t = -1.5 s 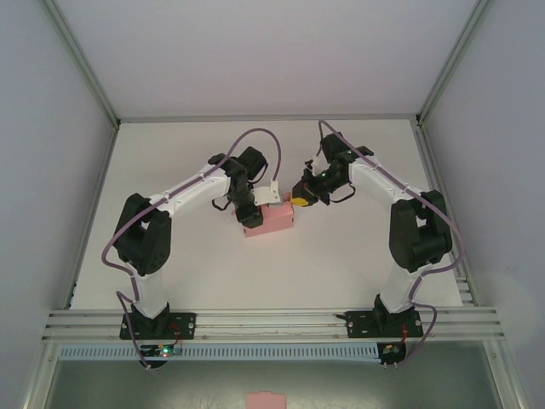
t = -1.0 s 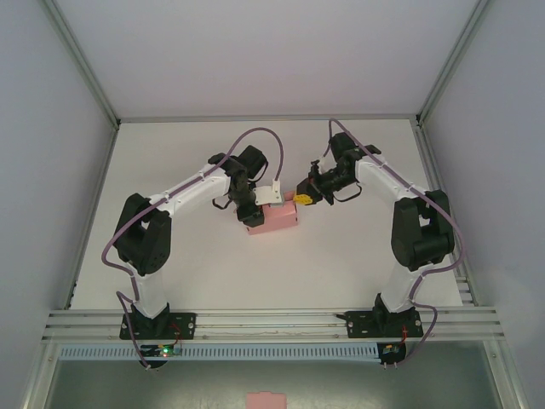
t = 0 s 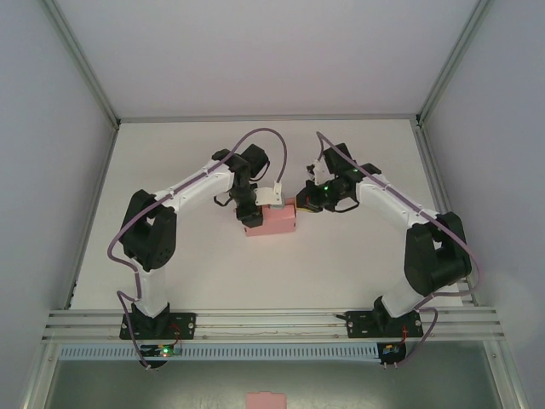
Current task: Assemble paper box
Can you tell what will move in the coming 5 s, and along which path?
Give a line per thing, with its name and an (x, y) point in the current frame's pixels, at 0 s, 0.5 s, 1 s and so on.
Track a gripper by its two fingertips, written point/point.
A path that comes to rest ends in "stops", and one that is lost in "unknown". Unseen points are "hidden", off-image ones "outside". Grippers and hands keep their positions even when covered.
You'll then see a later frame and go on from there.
robot's left gripper: (260, 213)/(261, 223) (258, 209)/(259, 218) (261, 209)/(261, 219) (263, 211)/(263, 220) (260, 211)/(261, 221) (260, 212)/(262, 221) (259, 199)/(267, 219) (235, 197)/(247, 213) (242, 194)/(246, 197) (239, 194)/(244, 199) (240, 196)/(241, 196)
robot's right gripper: (296, 205)/(296, 205) (289, 191)/(289, 191) (296, 198)/(296, 199) (303, 205)/(303, 205) (296, 204)/(296, 204) (295, 205)/(295, 205) (296, 204)/(296, 204) (294, 204)/(294, 204) stops

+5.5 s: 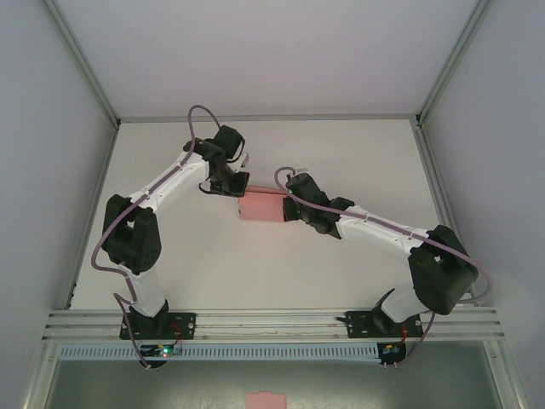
robot's left gripper: (243, 192)/(243, 192) (241, 195)/(241, 195) (243, 196)/(244, 196) (249, 190)/(250, 190) (250, 190)/(251, 190) (248, 192)/(254, 193) (238, 202)/(263, 208) (222, 184)/(247, 174) (242, 192)/(254, 185) (246, 192)/(249, 190) (246, 190)/(249, 189)
robot's right gripper: (290, 202)/(290, 202) (289, 201)/(289, 201) (289, 200)/(290, 200) (296, 175)/(310, 179) (289, 185)/(299, 188) (290, 189)/(295, 191) (290, 191)/(293, 193) (290, 191)/(293, 192) (290, 191)/(293, 192) (291, 193)/(293, 194) (292, 197)/(293, 197)

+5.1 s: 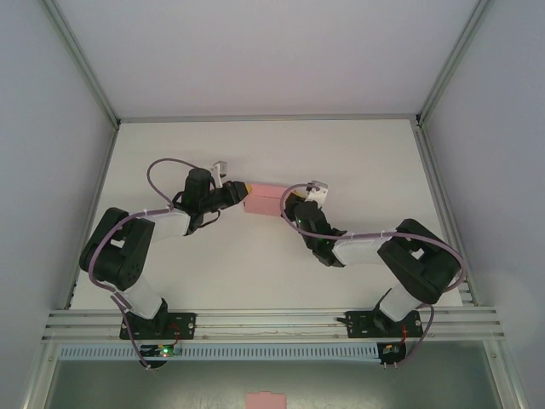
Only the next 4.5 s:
pink paper box: (267, 199) (277, 204) (278, 204) (278, 198) (278, 192) (278, 189) (278, 198) stops
robot's left gripper: (247, 189)/(249, 188) (256, 190)/(258, 189) (246, 190)/(262, 187) (210, 176)/(238, 173) (201, 203)/(230, 199) (194, 205)/(223, 200) (191, 208)/(220, 203) (155, 196)/(187, 189) (154, 202)/(183, 197) (157, 190)/(186, 186)
robot's right gripper: (292, 198)/(293, 198) (299, 190)/(311, 190) (279, 196)/(297, 177) (270, 209)/(276, 184) (279, 205)/(281, 194) (281, 189)/(283, 176) (276, 224)/(277, 199) (333, 173)/(364, 163) (352, 192)/(382, 191) (358, 184)/(387, 184)

